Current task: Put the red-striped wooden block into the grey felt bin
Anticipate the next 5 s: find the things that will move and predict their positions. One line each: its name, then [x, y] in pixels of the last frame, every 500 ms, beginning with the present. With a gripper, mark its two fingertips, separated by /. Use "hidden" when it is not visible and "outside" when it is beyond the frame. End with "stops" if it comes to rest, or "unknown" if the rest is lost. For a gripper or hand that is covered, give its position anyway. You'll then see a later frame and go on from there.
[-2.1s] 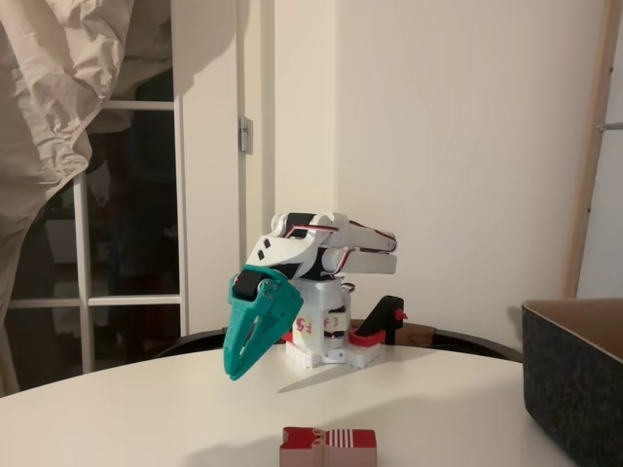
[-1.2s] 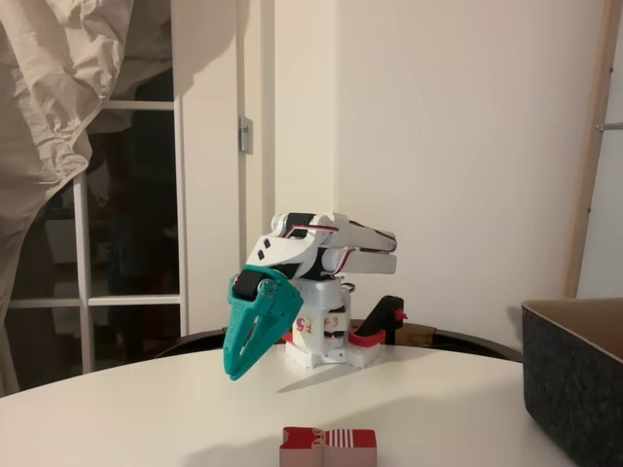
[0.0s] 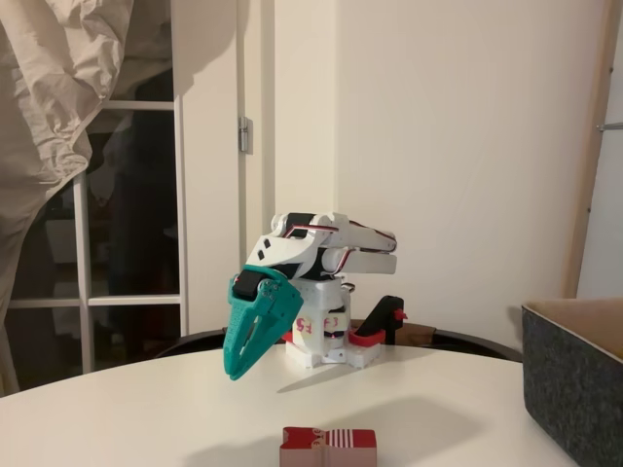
gripper: [195, 308]/[195, 308] [195, 308]/[195, 308] [193, 296]/[193, 296] [203, 140]/[200, 148] [262, 71]/[255, 89] [347, 152]/[328, 176] [394, 294]/[354, 313] [396, 388]/[345, 393] [401, 412]/[348, 414] [385, 453]/[334, 449] outside/[322, 463]

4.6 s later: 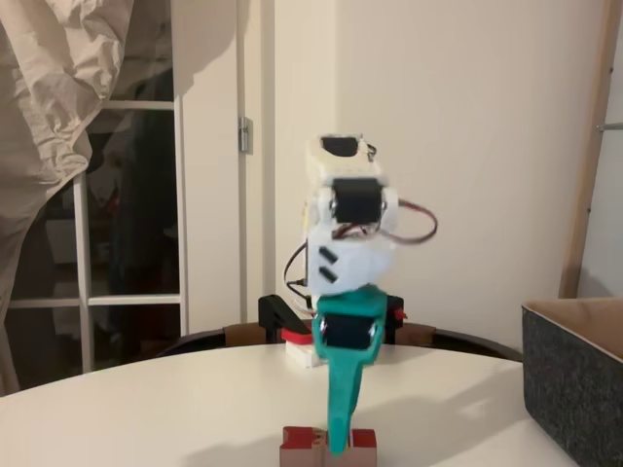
gripper: [379, 459]/[329, 453] outside/[314, 463] outside/[303, 462] [335, 465]/[294, 459] [335, 448]/[294, 445] [337, 448]/[298, 439] [359, 454]/[315, 444] [384, 465]/[332, 461] outside outside outside

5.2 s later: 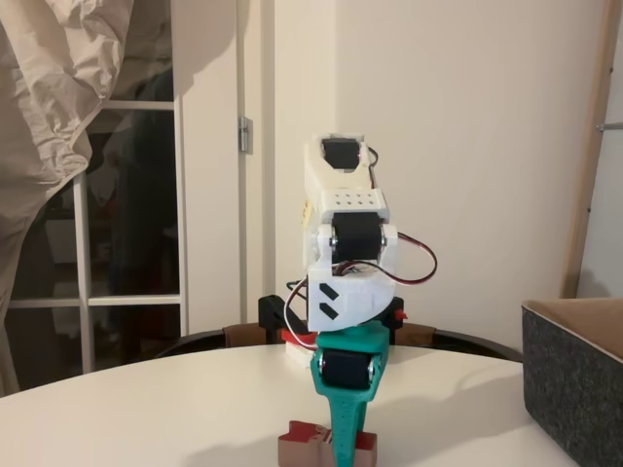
red-striped wooden block: [327, 448] [319, 443] [314, 398] [335, 324] [411, 250] [511, 204] hidden hidden hidden hidden hidden
gripper: outside outside [354, 425]/[339, 428] [368, 285]/[351, 296] [465, 154]/[446, 170] [571, 83]/[556, 96] outside outside outside outside outside

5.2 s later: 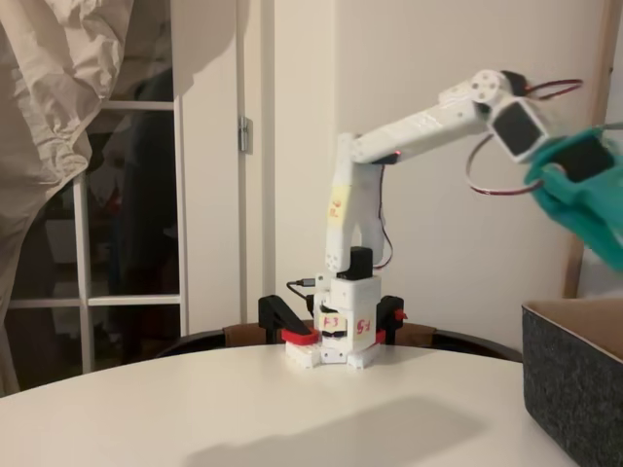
gripper: outside [471, 120]/[450, 138] [146, 147]/[143, 166] [146, 266]/[148, 274] [177, 231]/[175, 238] [184, 296]/[184, 301] [194, 308]/[194, 308] stops

